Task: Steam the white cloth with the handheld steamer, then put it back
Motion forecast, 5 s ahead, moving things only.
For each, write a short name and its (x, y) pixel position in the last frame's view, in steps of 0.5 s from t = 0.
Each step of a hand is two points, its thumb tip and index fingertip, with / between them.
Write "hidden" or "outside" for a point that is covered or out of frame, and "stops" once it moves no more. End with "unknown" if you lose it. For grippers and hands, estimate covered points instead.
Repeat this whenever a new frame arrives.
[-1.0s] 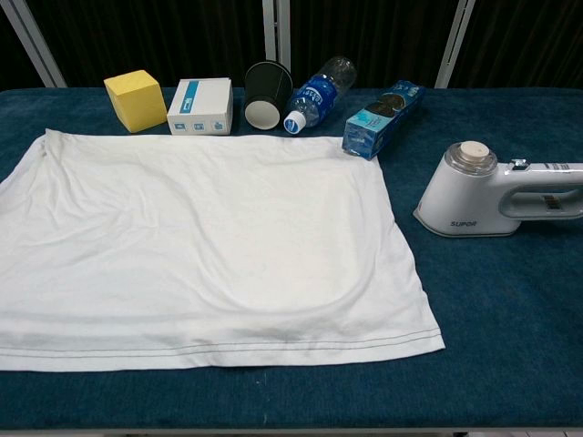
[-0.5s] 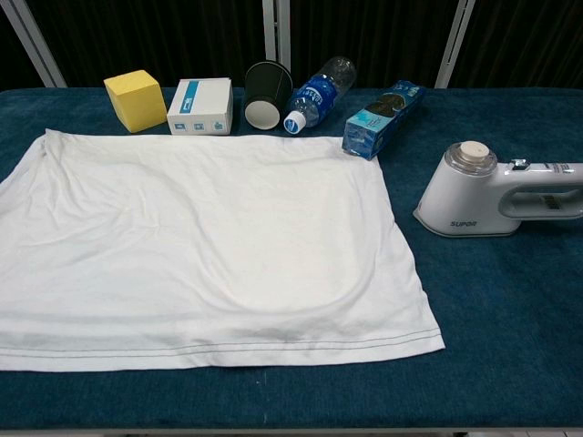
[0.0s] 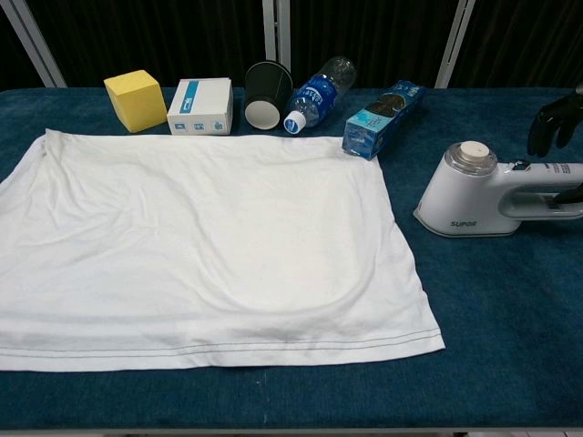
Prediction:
white handheld steamer: (499, 194) (499, 194) (499, 194) (501, 196) (504, 196) (489, 189) (468, 142) (433, 106) (354, 179) (302, 216) (298, 266)
right robot hand: (553, 199)/(531, 153) (541, 206)/(527, 165) (530, 218)/(517, 168) (533, 228)/(523, 177) (529, 230)/(530, 181) (508, 225)/(514, 178) (480, 176)/(488, 129) (442, 137)/(450, 92) (367, 204)/(366, 162) (320, 241)/(313, 191) (328, 293)/(310, 237)
left robot hand: outside outside outside outside outside outside outside (64, 198)/(117, 180) (78, 233)/(125, 218) (86, 238)/(130, 222) (89, 236)/(135, 221)

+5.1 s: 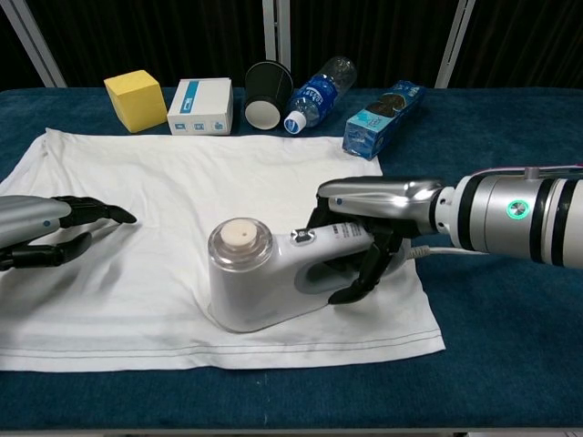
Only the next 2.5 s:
white handheld steamer: (297, 272) (325, 190) (340, 221) (395, 247) (483, 195) (519, 188)
right robot hand: (329, 300)/(310, 243) (341, 223)/(336, 172) (360, 254)/(351, 200) (422, 283)/(409, 225) (503, 235)/(504, 177) (540, 224)/(552, 171)
left robot hand: (89, 236)/(136, 220) (90, 235)/(135, 219) (89, 233)/(135, 218) (83, 221)/(129, 205) (44, 192)/(81, 172) (0, 178)/(16, 153)

